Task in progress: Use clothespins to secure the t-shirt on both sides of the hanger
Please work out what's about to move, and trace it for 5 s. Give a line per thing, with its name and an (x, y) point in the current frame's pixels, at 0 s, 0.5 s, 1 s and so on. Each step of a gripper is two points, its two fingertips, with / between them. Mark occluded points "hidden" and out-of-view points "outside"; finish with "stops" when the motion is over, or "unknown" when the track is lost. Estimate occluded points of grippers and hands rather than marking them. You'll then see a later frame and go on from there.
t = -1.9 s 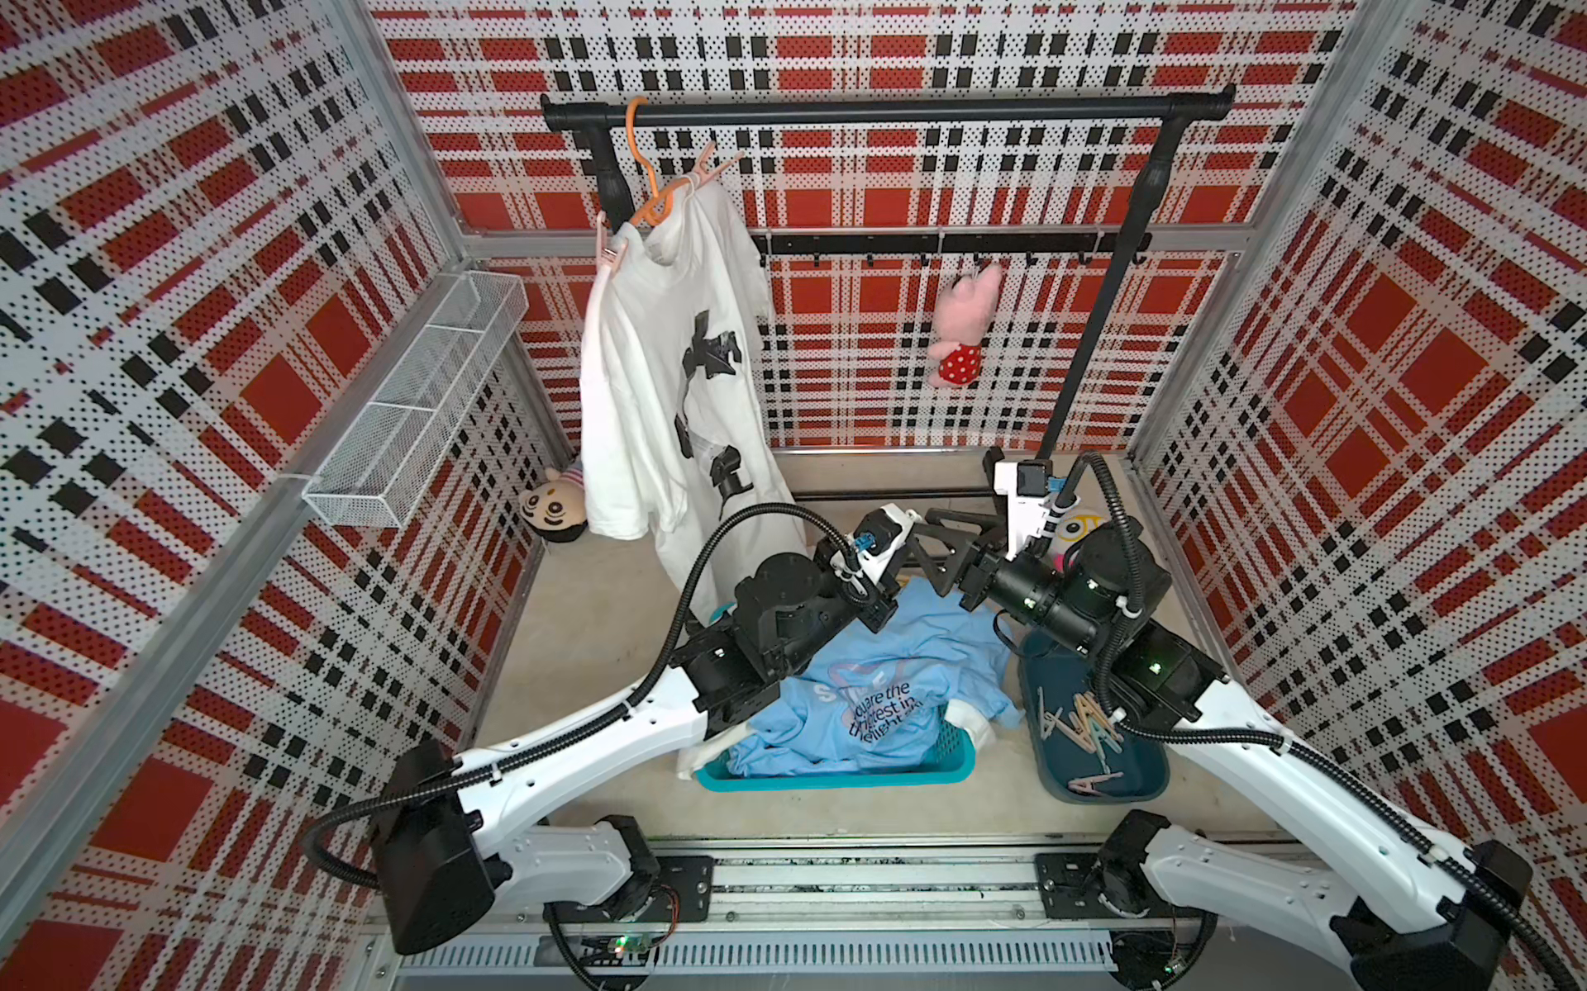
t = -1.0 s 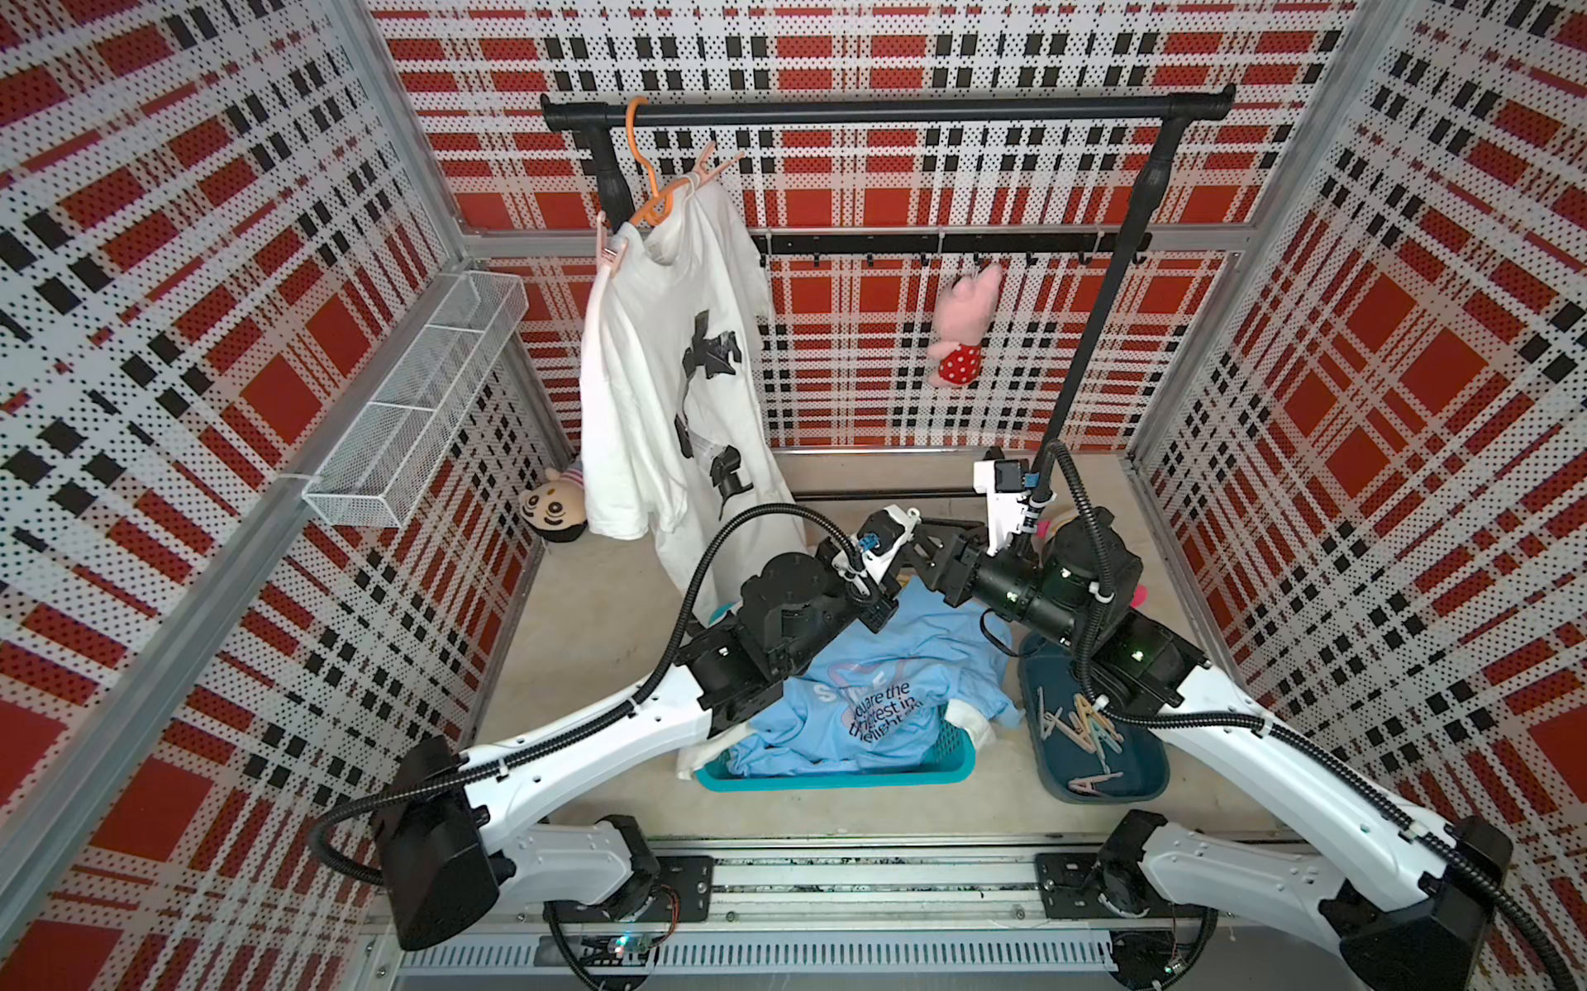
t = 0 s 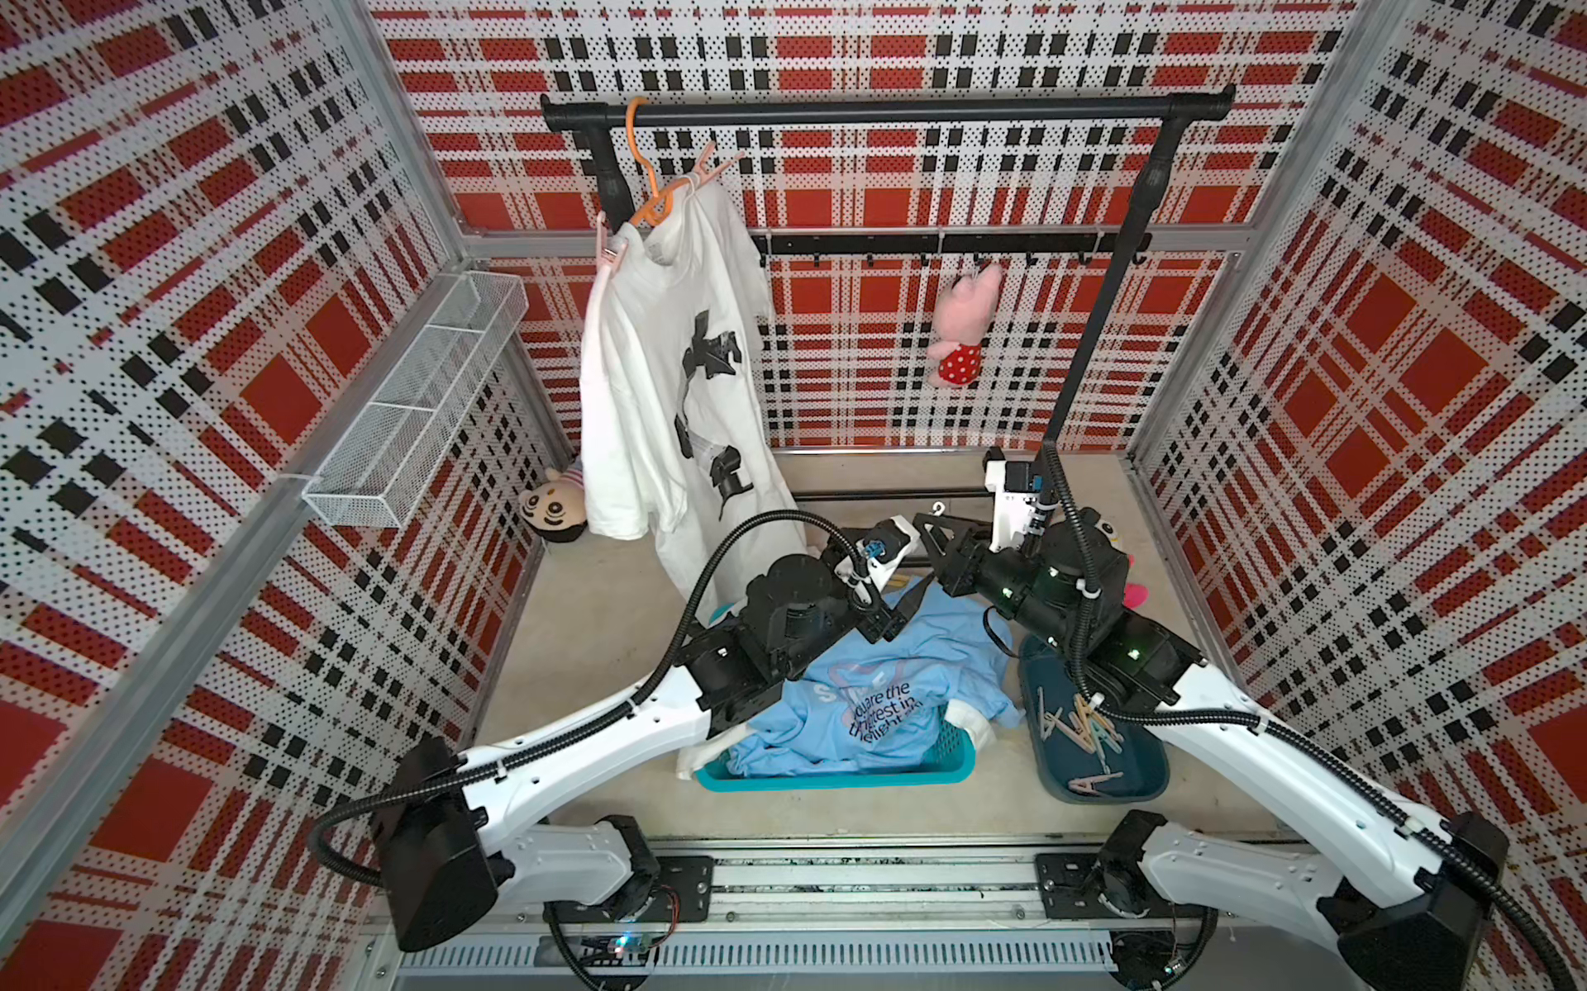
white clothespin: (927, 523) (965, 539) (998, 561) stops
robot's left gripper: (886, 531)/(931, 576) (809, 509)/(858, 541) (824, 543)/(849, 570) (800, 548)/(819, 576) (807, 559)/(820, 583) (809, 574)/(818, 589) stops
robot's right gripper: (919, 518)/(929, 518) (971, 525)/(980, 527) (1007, 550)/(1017, 552) (987, 552)/(995, 551) stops

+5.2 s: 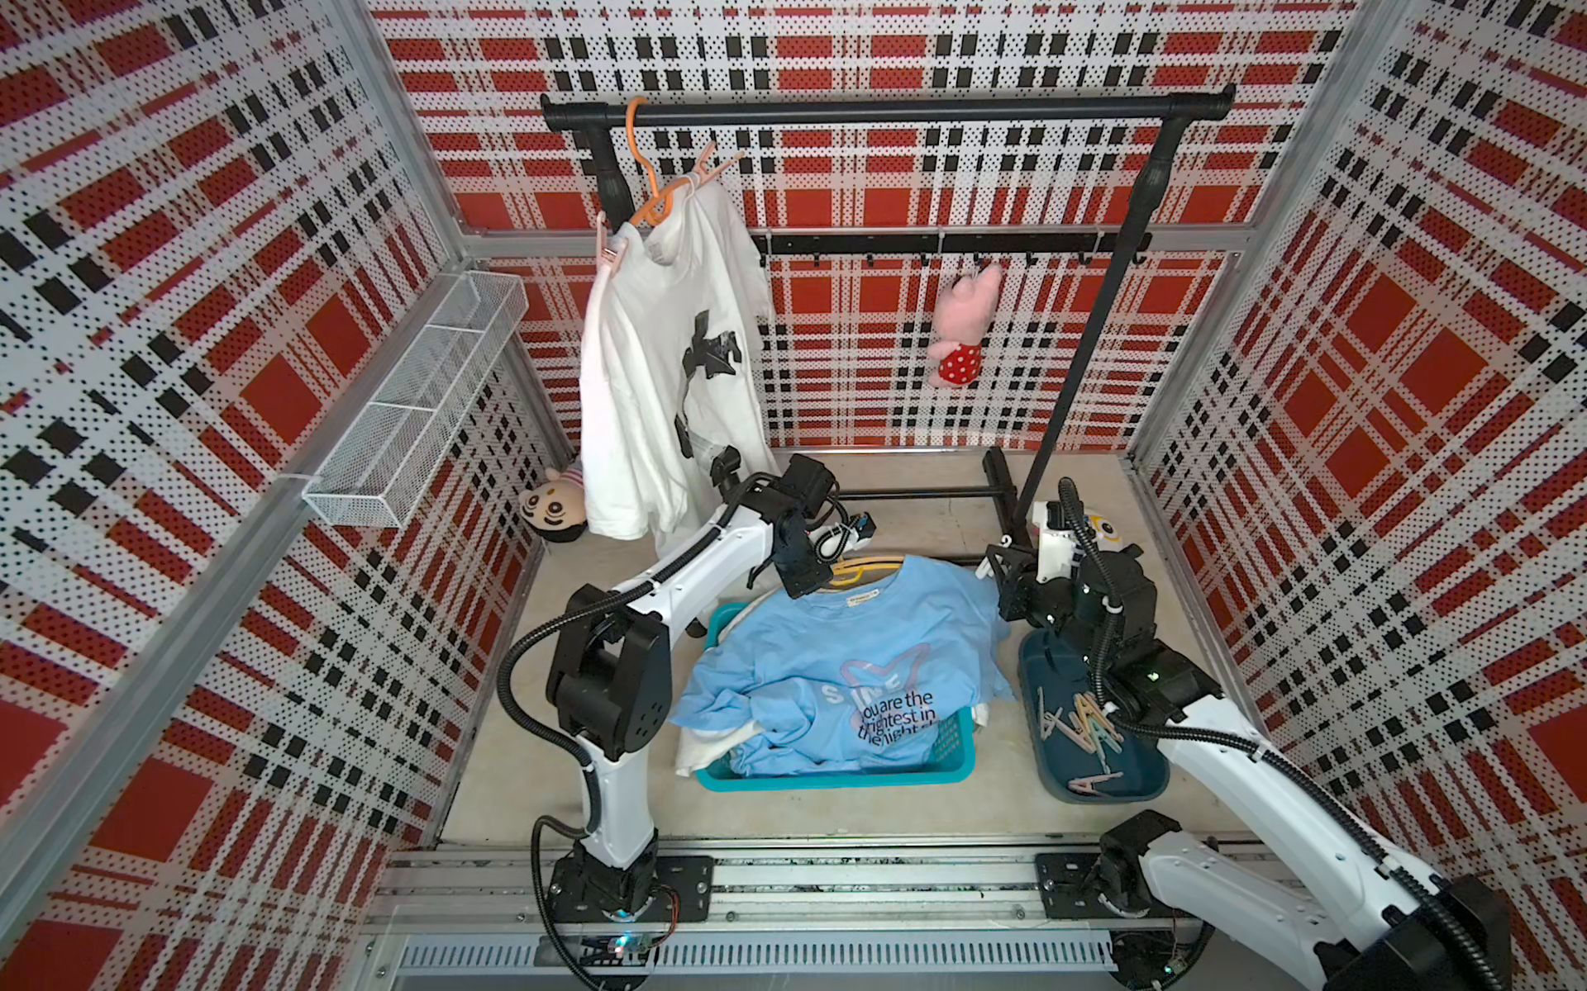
white clothespin: (987, 562) (987, 562) (987, 562) (988, 552) (987, 552) (983, 563) (979, 575) (975, 587) (969, 595) (960, 603) (957, 602)
robot's left gripper: (813, 575)/(817, 583) (816, 568)/(819, 574) (820, 580)/(822, 586) (817, 561)/(818, 566) (805, 538)/(806, 544) (795, 540)/(797, 546) (802, 540)/(804, 546) (803, 540)/(805, 546) (801, 548)/(803, 554) (801, 557)/(803, 564) (802, 563)/(804, 570)
robot's right gripper: (991, 549)/(1001, 548) (990, 549)/(999, 548) (989, 550)/(998, 548) (988, 546)/(996, 543) (983, 532)/(991, 524) (970, 563)/(975, 554) (978, 568)/(982, 558) (970, 582)/(974, 572) (964, 594)/(968, 585) (950, 603)/(955, 593) (947, 608)/(952, 598)

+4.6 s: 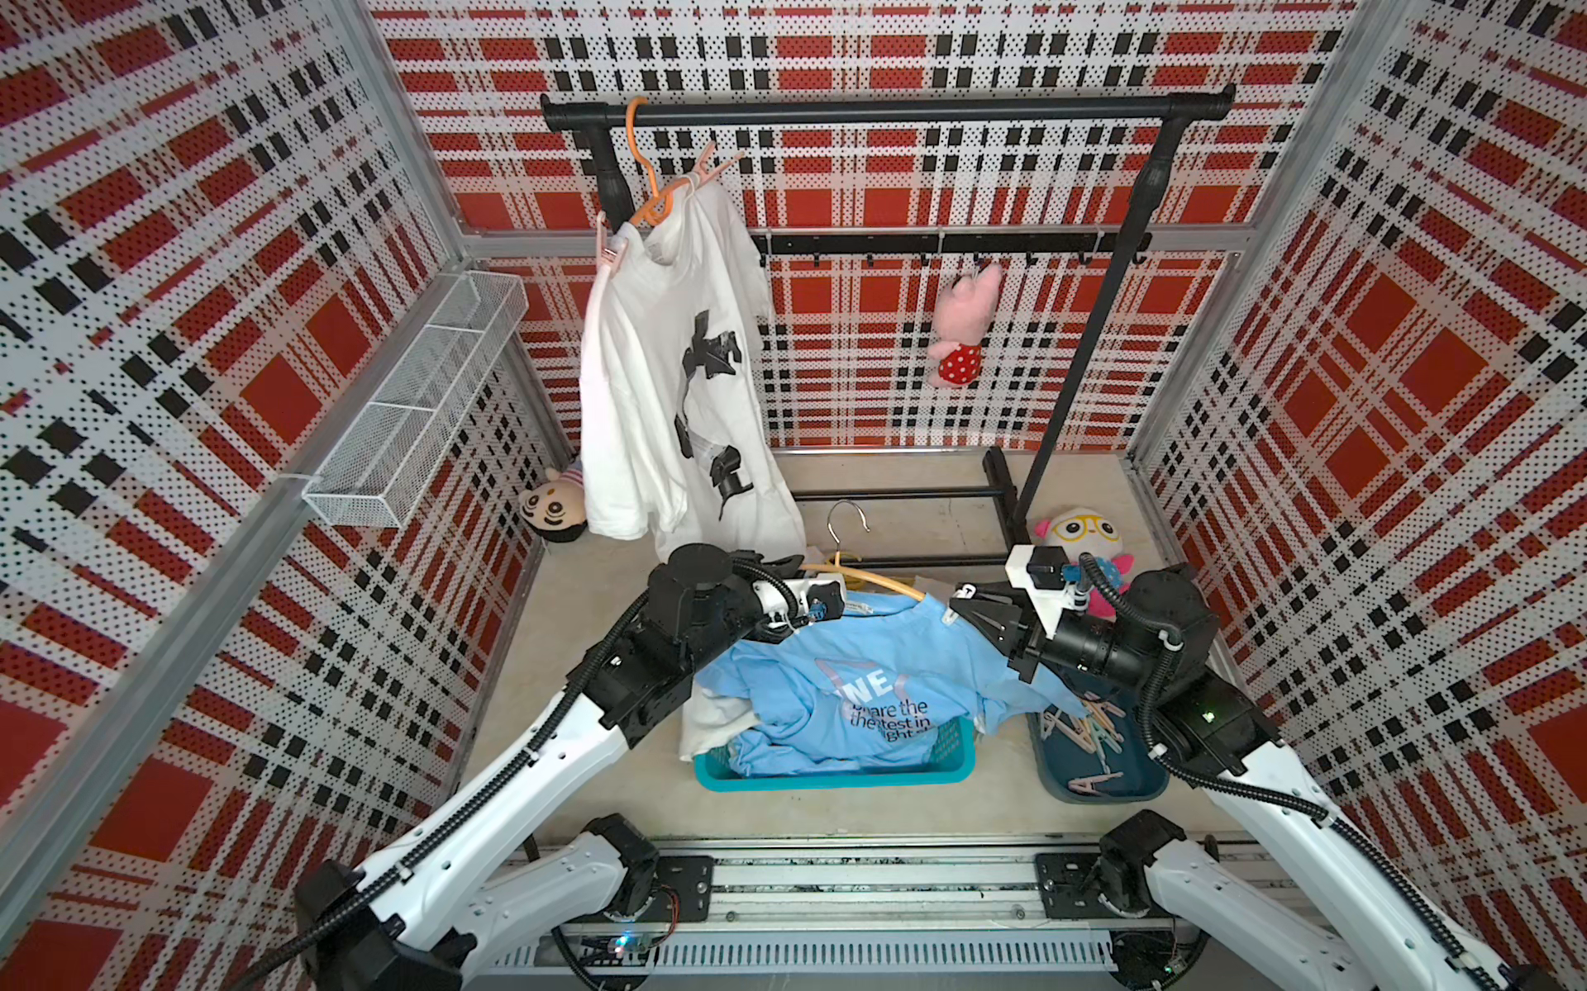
white clothespin: (957, 605) (957, 601) (957, 598) (957, 599) (965, 592) (967, 592) (951, 574) (937, 568) stops
robot's right gripper: (950, 603)/(954, 593) (948, 607)/(953, 597) (950, 595)/(956, 587) (952, 596)/(957, 589) (945, 608)/(963, 583) (992, 580)/(1040, 542) (1064, 582)/(1121, 603) (1057, 685)/(1072, 696) (1047, 694)/(1060, 704) stops

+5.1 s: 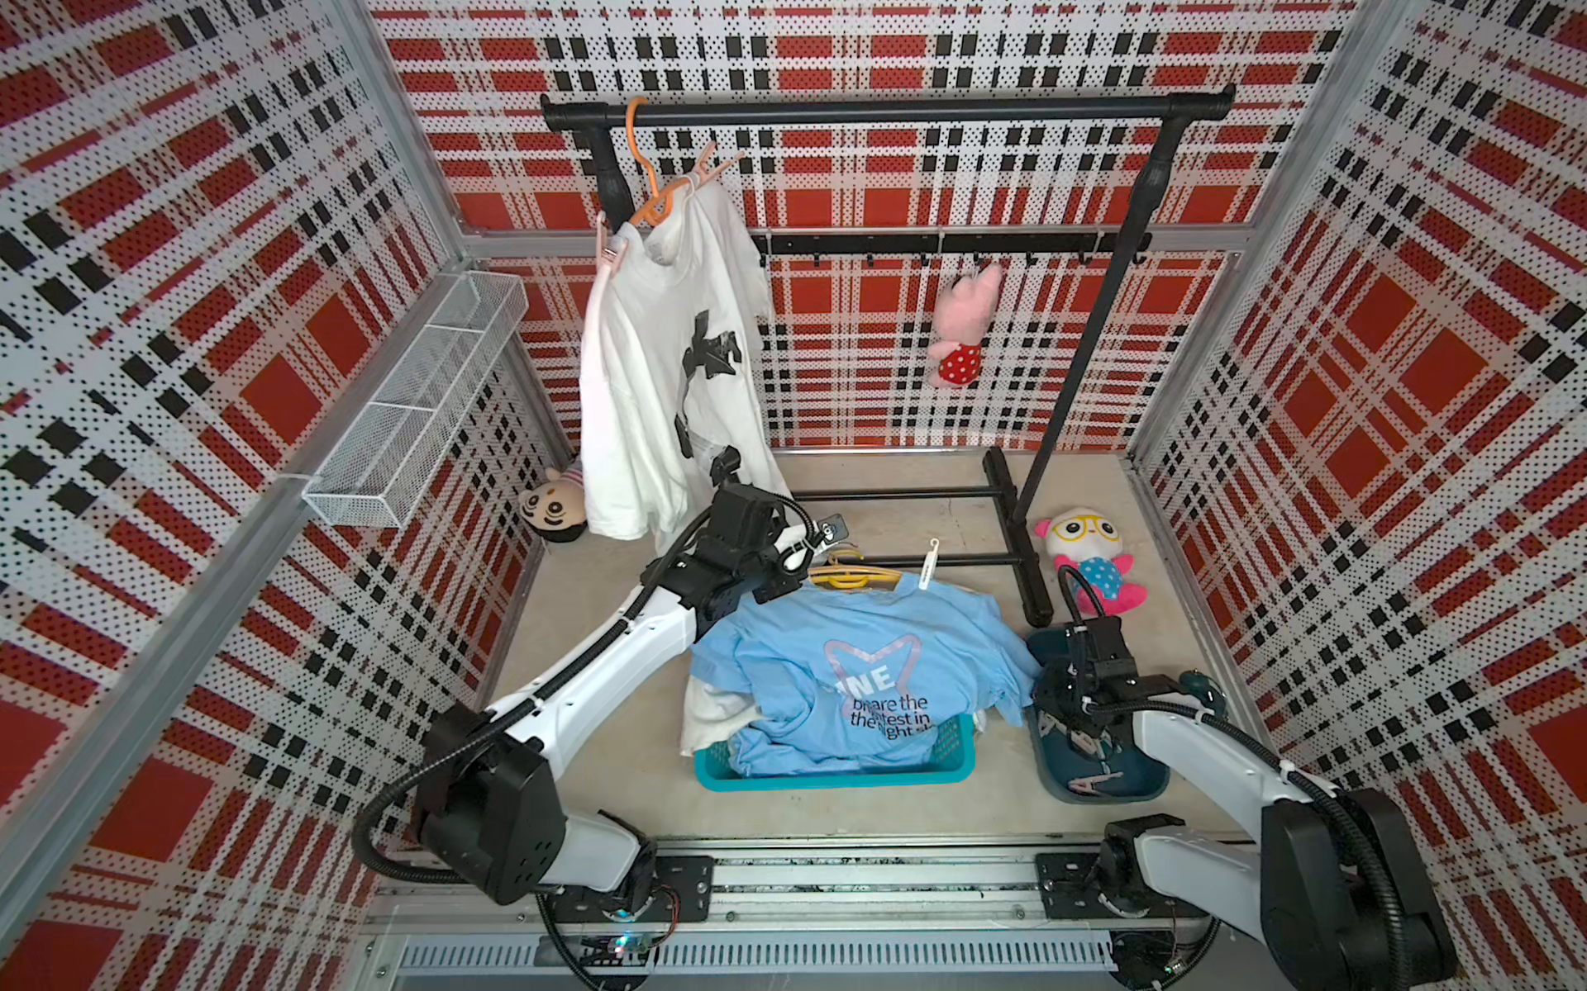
pale grey clothespin: (1056, 723) (1054, 721) (1061, 709) (1072, 643) (1056, 545) (1006, 529) (989, 534) (985, 533) (924, 522) (900, 526) (903, 535)
robot's left gripper: (790, 533)/(801, 561) (770, 521)/(790, 559) (764, 518)/(787, 555) (779, 518)/(803, 555) (897, 549)/(938, 612) (962, 549)/(1003, 602) (967, 540)/(1004, 576) (987, 542)/(998, 551) (924, 533)/(934, 542) (890, 528)/(899, 538) (904, 541)/(913, 552)
robot's right gripper: (1040, 692)/(1052, 699) (1051, 692)/(1053, 693) (1070, 670)/(1072, 672) (1088, 620)/(1089, 622) (1067, 508)/(1069, 508) (983, 491)/(985, 490) (993, 500)/(995, 498) (989, 503)/(991, 502) (970, 504)/(1021, 493) (916, 531)/(949, 528) (894, 520)/(920, 516)

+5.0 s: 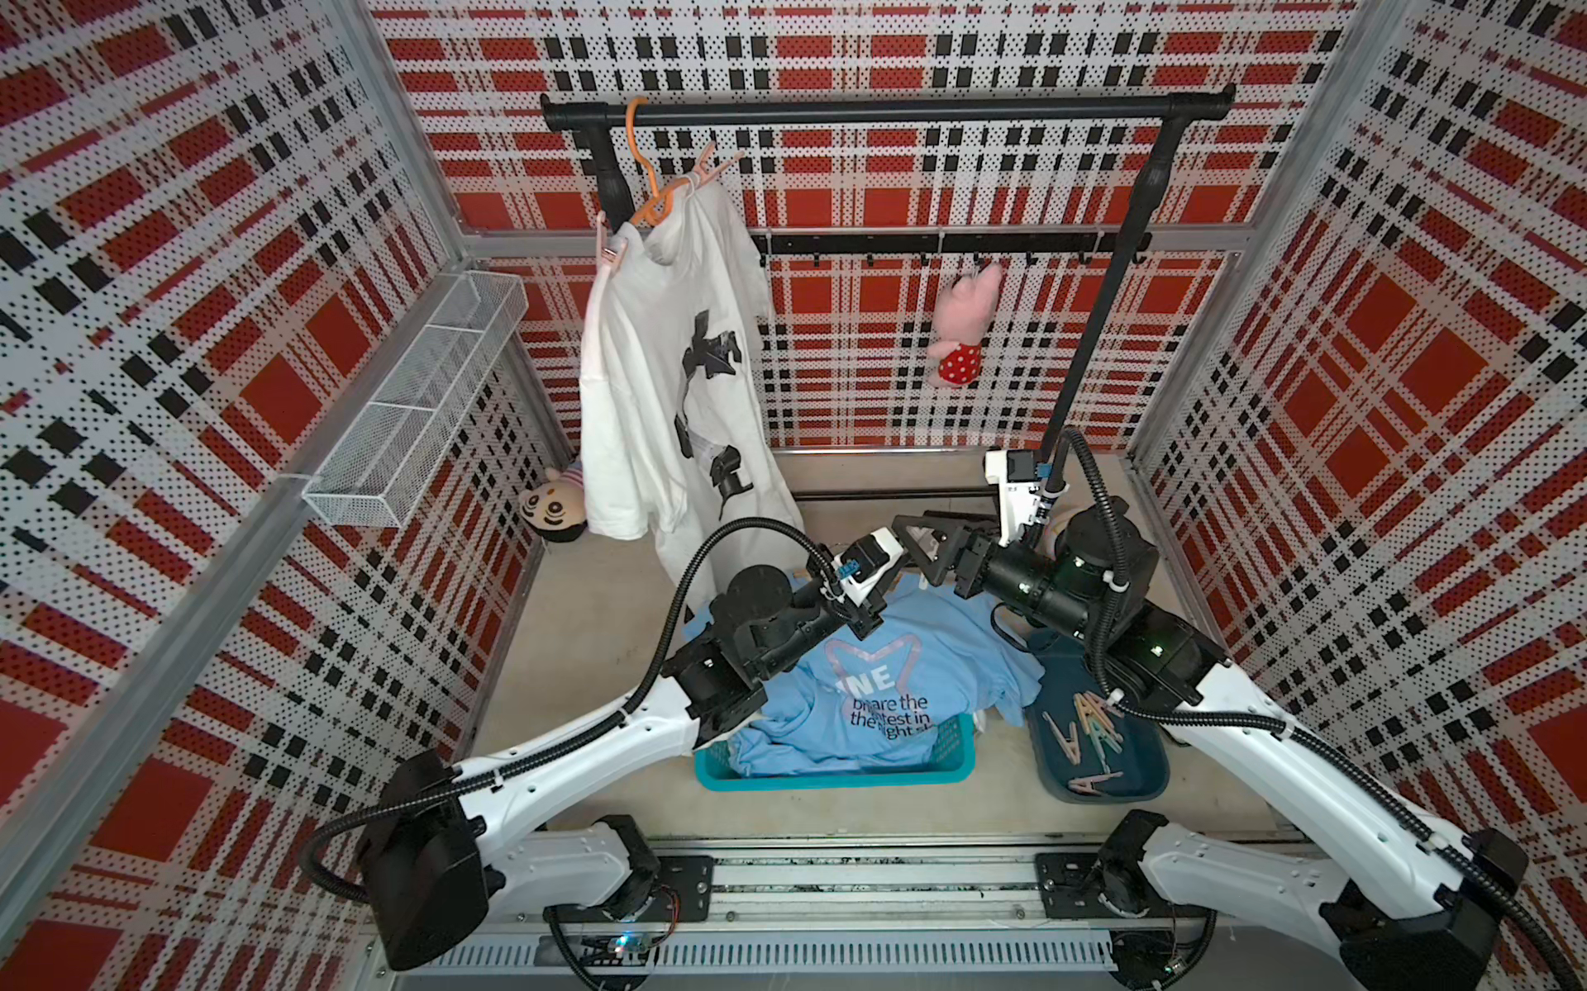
pale grey clothespin: (903, 535) (906, 540) (911, 539) (922, 532) (918, 539) (915, 552) (915, 562) (915, 567) (913, 566) (913, 565) (913, 552)
robot's left gripper: (903, 541)/(912, 552) (902, 540)/(911, 551) (883, 528)/(918, 567) (750, 528)/(795, 555) (711, 572)/(749, 588) (730, 569)/(762, 589) (732, 577)/(758, 596) (731, 577)/(758, 600) (739, 582)/(761, 601) (745, 586)/(751, 591) (738, 587)/(743, 592)
robot's right gripper: (895, 522)/(921, 518) (898, 511)/(909, 510) (906, 507)/(913, 507) (931, 497)/(938, 498) (919, 509)/(925, 509) (916, 523)/(923, 522) (915, 533)/(922, 532) (914, 532)/(920, 531) (911, 532)/(917, 530) (911, 528)/(917, 527) (911, 518)/(917, 516)

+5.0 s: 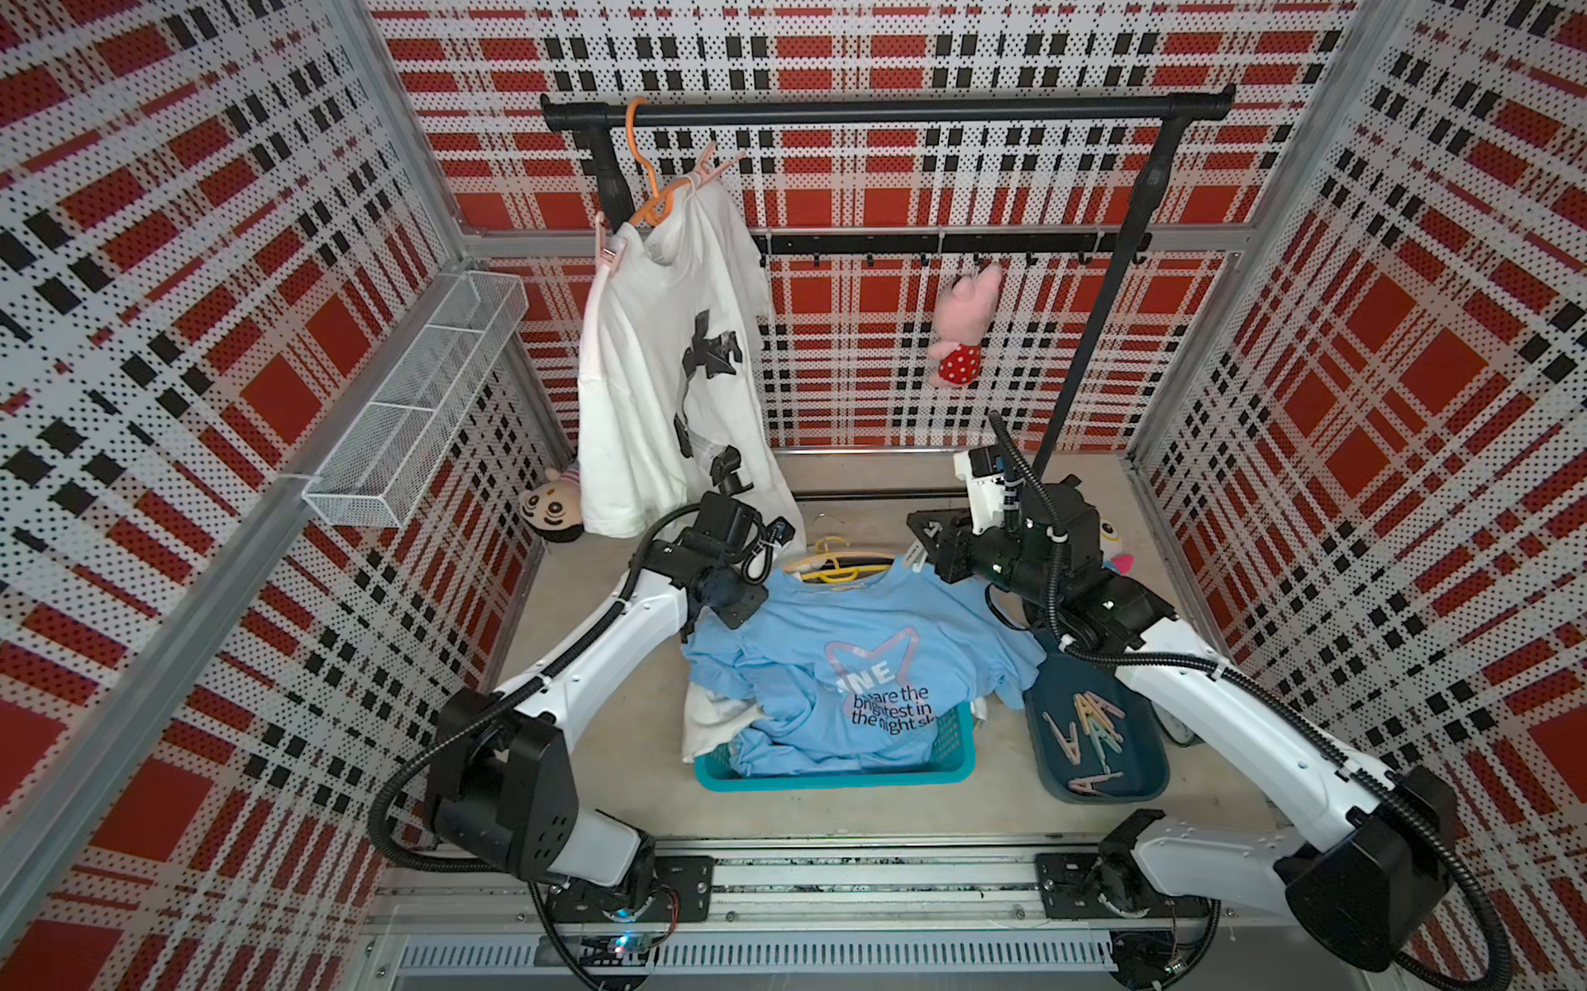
white clothespin: (923, 552) (948, 567) (1007, 599) (1049, 629) (1054, 638) (1052, 639) (1051, 651) (1047, 670) (1052, 682) (1046, 652) (1038, 637)
pale grey clothespin: (913, 552) (927, 512) (903, 478) (861, 516) (853, 542) (853, 549) (851, 560) (853, 578) (855, 592) (848, 575) (844, 567)
light blue t-shirt: (858, 659) (862, 663) (878, 664) (891, 664) stops
wooden hanger: (838, 572) (855, 569) (900, 574) (935, 581) (940, 584) (940, 585) (940, 593) (940, 608) (944, 618) (939, 600) (933, 590)
robot's left gripper: (738, 587)/(743, 592) (741, 573)/(744, 578) (786, 563)/(788, 569) (819, 571)/(821, 577) (820, 571)/(822, 577) (822, 572)/(824, 577) (823, 575)/(824, 580) (825, 587)/(826, 592) (829, 594)/(831, 599) (823, 583)/(825, 588) (819, 576)/(821, 581)
robot's right gripper: (911, 518)/(917, 516) (922, 486)/(928, 483) (915, 426)/(921, 421) (837, 488)/(842, 483) (832, 516)/(836, 511) (831, 524)/(834, 518) (829, 536)/(832, 529) (829, 561)/(831, 554) (839, 579)/(841, 571) (835, 577)/(842, 556) (847, 553)/(872, 509)

